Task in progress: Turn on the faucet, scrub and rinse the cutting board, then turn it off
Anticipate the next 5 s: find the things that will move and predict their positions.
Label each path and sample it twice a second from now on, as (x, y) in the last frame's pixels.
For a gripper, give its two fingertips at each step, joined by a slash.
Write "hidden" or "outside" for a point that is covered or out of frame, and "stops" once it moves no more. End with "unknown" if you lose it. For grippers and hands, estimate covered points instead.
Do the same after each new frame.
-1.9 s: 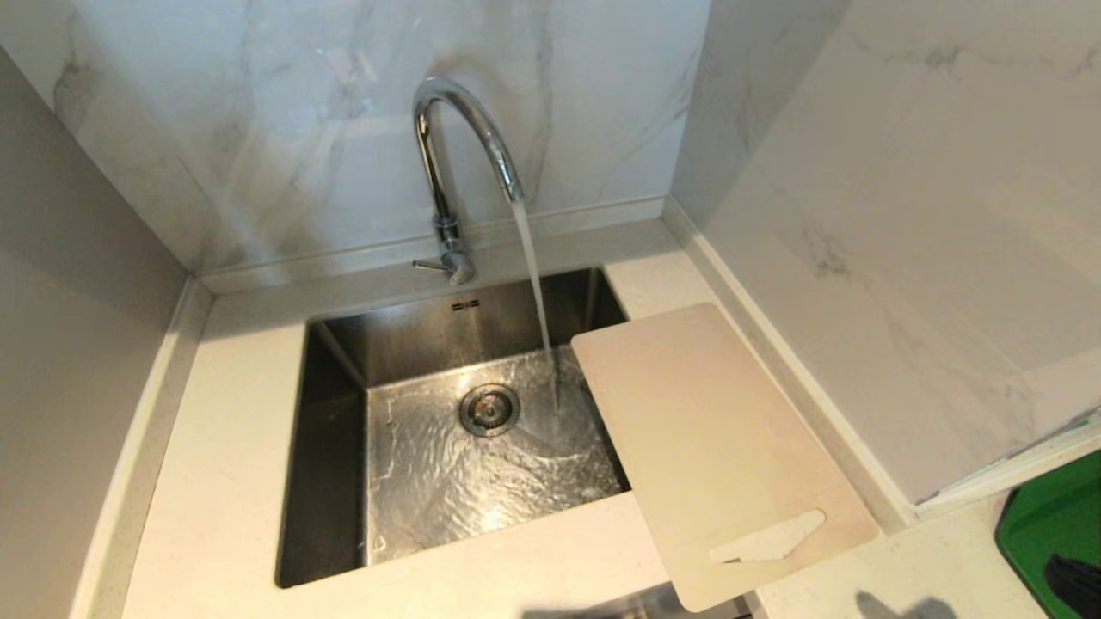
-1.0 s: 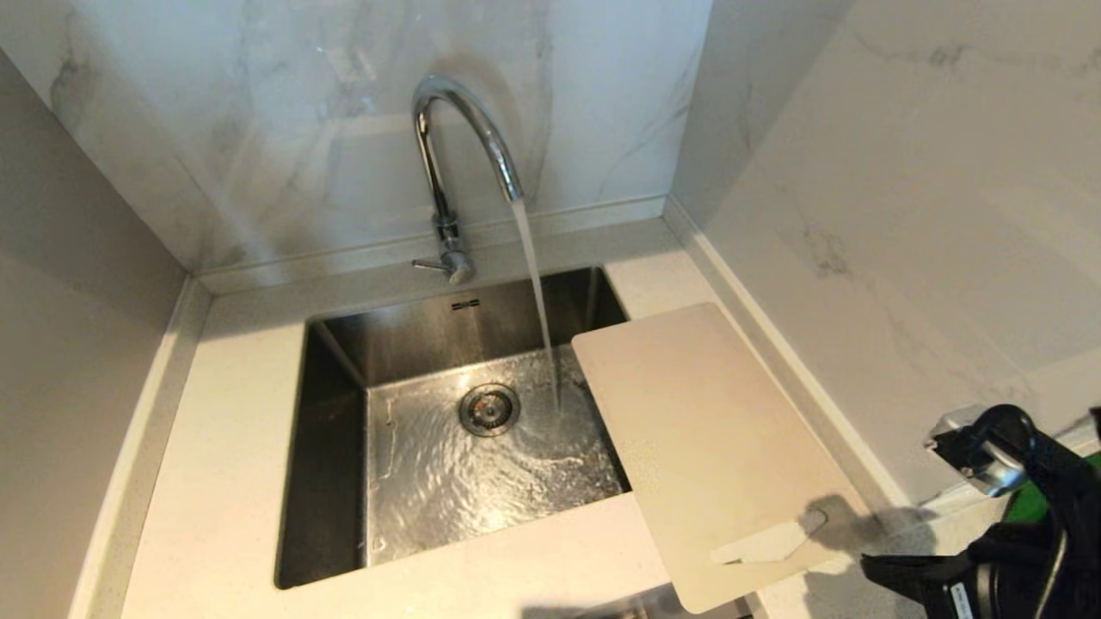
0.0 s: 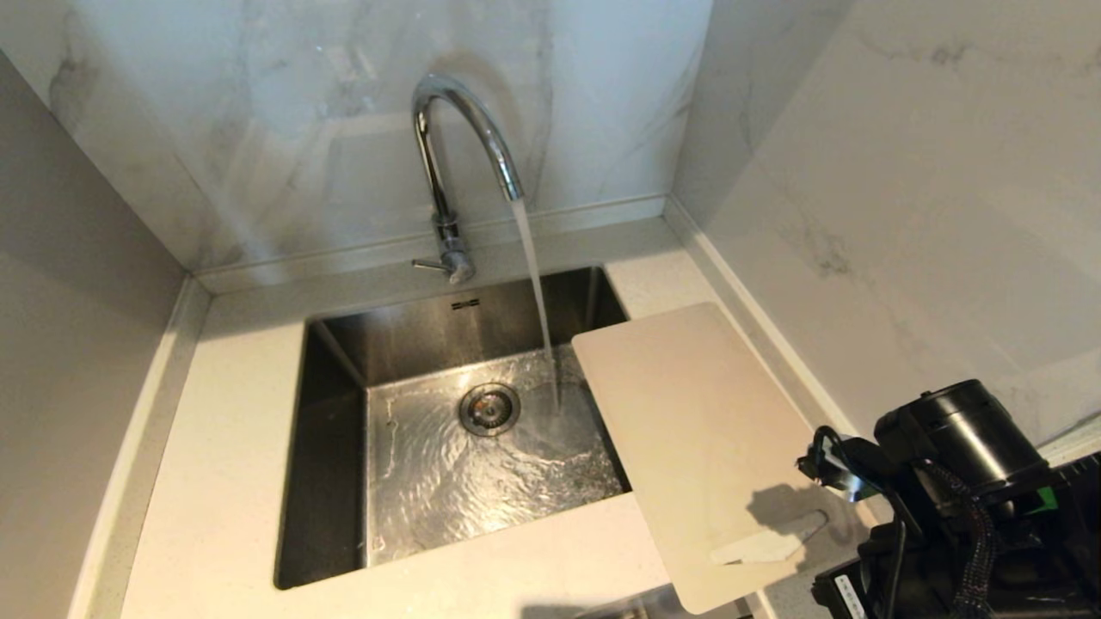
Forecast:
robot's right gripper: (826, 599)/(828, 599) (802, 566)/(803, 565) (785, 544)/(785, 542) (795, 544)/(795, 543) (796, 528)/(797, 527) (792, 520)/(793, 519) (782, 537)/(784, 518) (746, 569)/(744, 497) outside/(751, 523) outside/(757, 544) outside/(752, 545)

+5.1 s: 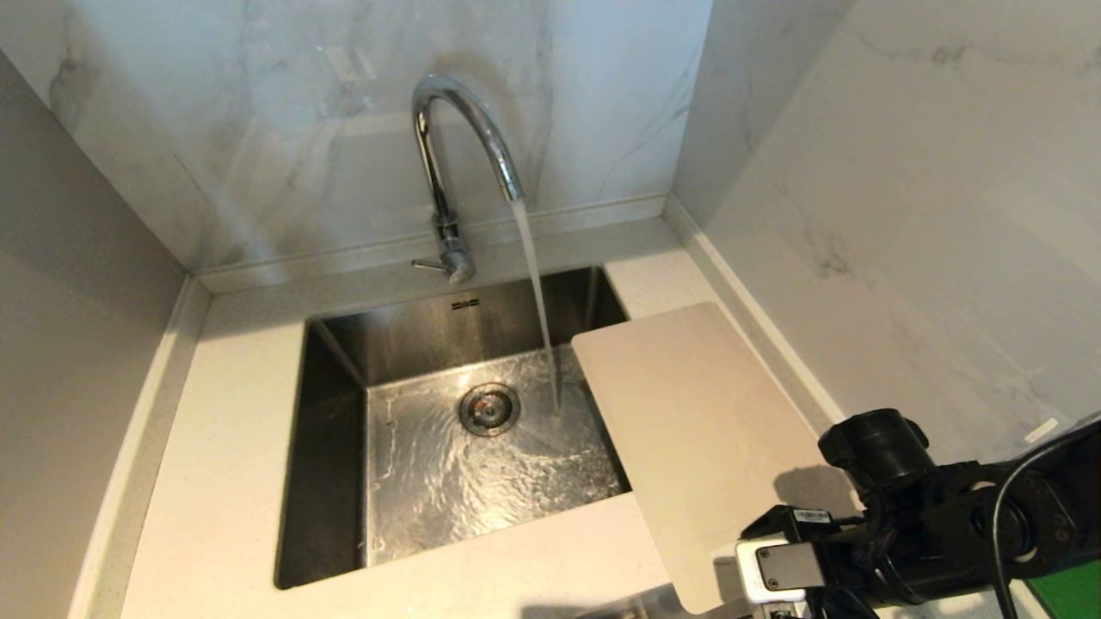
beige cutting board: (710, 447) (710, 447) (710, 447) (710, 447) (713, 456) (714, 467) stops
robot's right gripper: outside/(752, 545) outside/(750, 551) outside/(744, 557) outside/(735, 566) outside/(739, 579) outside/(748, 601) outside/(746, 607) outside/(744, 604) outside/(744, 608) outside/(739, 594) outside/(742, 591)

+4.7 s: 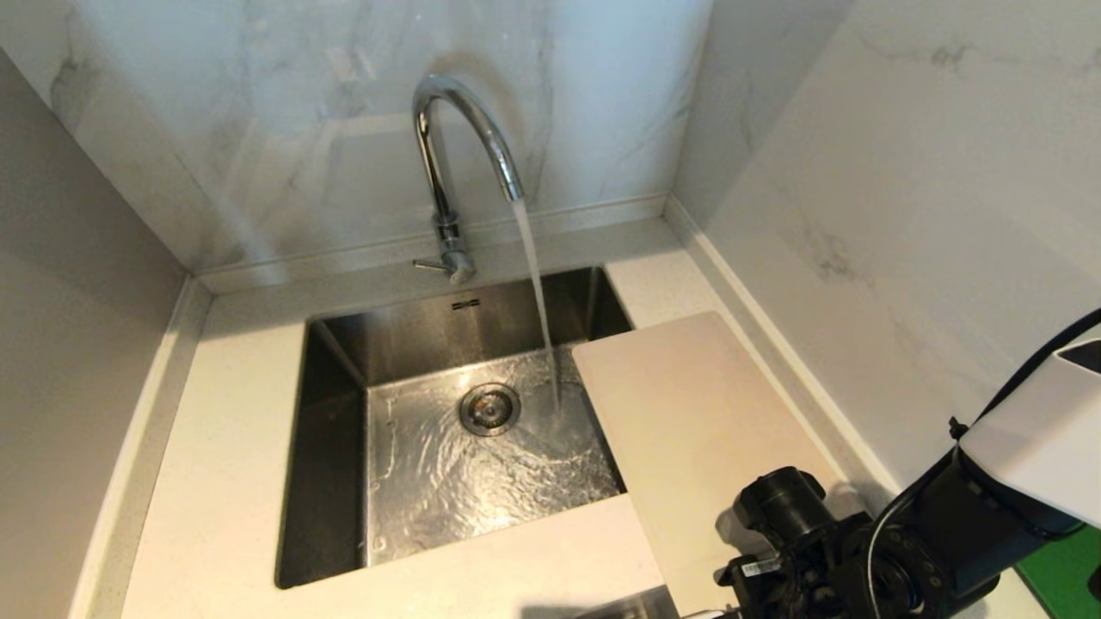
beige cutting board: (712, 463) (713, 466) (714, 469) (713, 473) (710, 480) (709, 486) stops
robot's right gripper: outside/(738, 590) outside/(742, 595) outside/(735, 600) outside/(730, 608) outside/(716, 615) outside outside outside outside stops

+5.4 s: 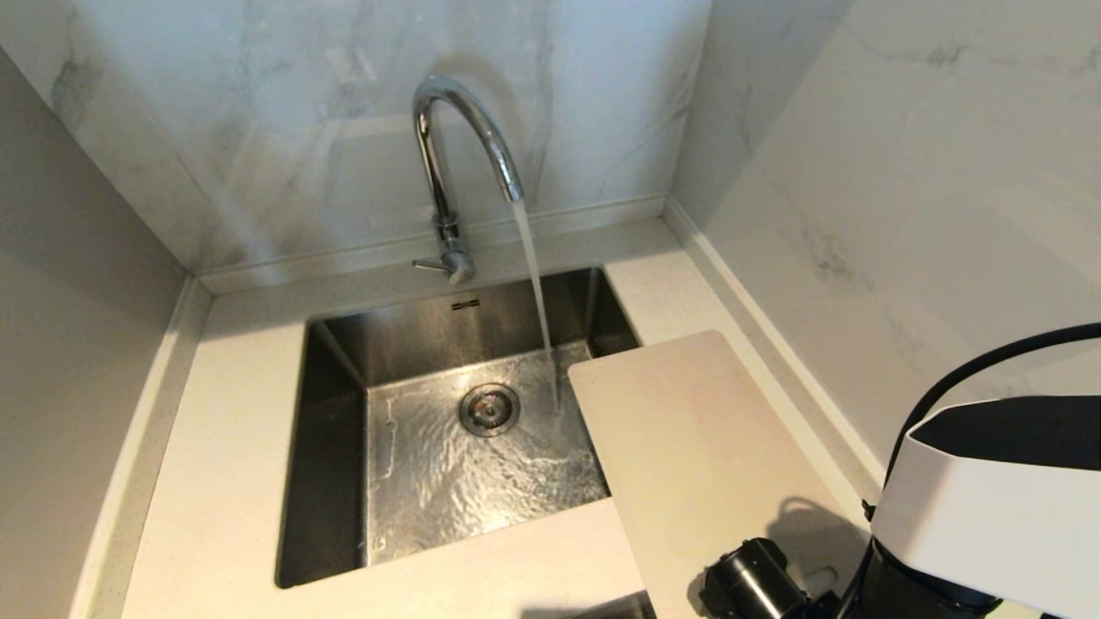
beige cutting board: (707, 493) (705, 504) (707, 514) (704, 510) (712, 506) (732, 495) (740, 488) (745, 480) (746, 464) (740, 451) (724, 445)
robot's right gripper: outside outside outside outside outside outside outside/(785, 615) (792, 612)/(788, 594) (798, 574)/(796, 558) (774, 544)/(772, 531) (770, 520)/(768, 508)

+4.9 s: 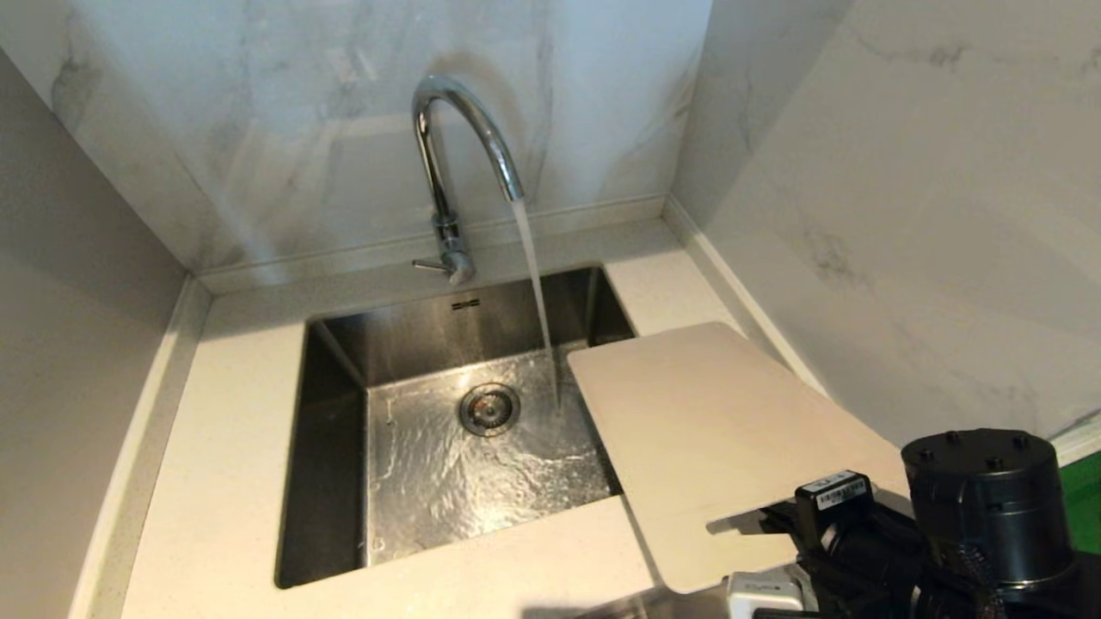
beige cutting board: (726, 445) (713, 446) (700, 448) (687, 449) (662, 457) (635, 465) (607, 473) (585, 485) (574, 507) (562, 529) (556, 533)
robot's right gripper: (770, 525)/(768, 513) (766, 508)/(763, 497) (761, 487)/(759, 476) (747, 504)/(744, 493) (734, 513)/(731, 503) (719, 528)/(715, 518) (696, 511)/(692, 501) (681, 526)/(676, 517) (672, 544)/(667, 536) (669, 566)/(663, 559) (673, 547)/(666, 542)

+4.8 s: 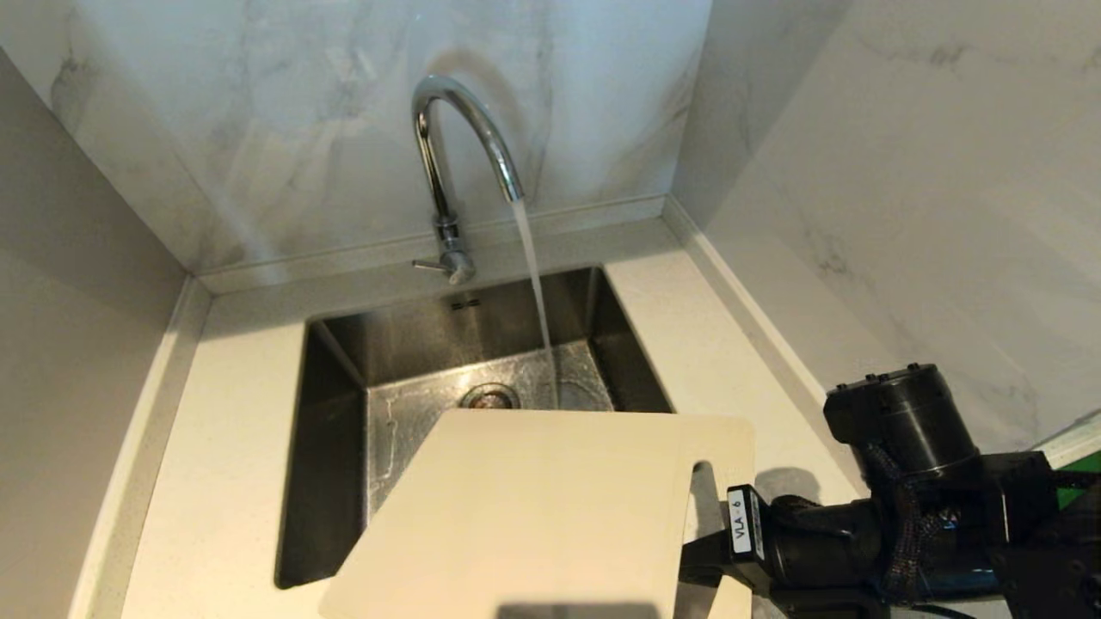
beige cutting board: (556, 542) (557, 520) (558, 499) (557, 478) (544, 458) (531, 439) (531, 416) (538, 391) (534, 386) (531, 400) (530, 425)
robot's right gripper: (673, 567)/(666, 561) (672, 526)/(666, 522) (670, 504)/(663, 500) (660, 484)/(653, 481) (644, 463)/(638, 460) (630, 436)/(623, 434) (628, 420)/(621, 417) (630, 397)/(625, 394) (623, 387)/(617, 385) (619, 396)/(614, 393) (620, 417)/(614, 415)

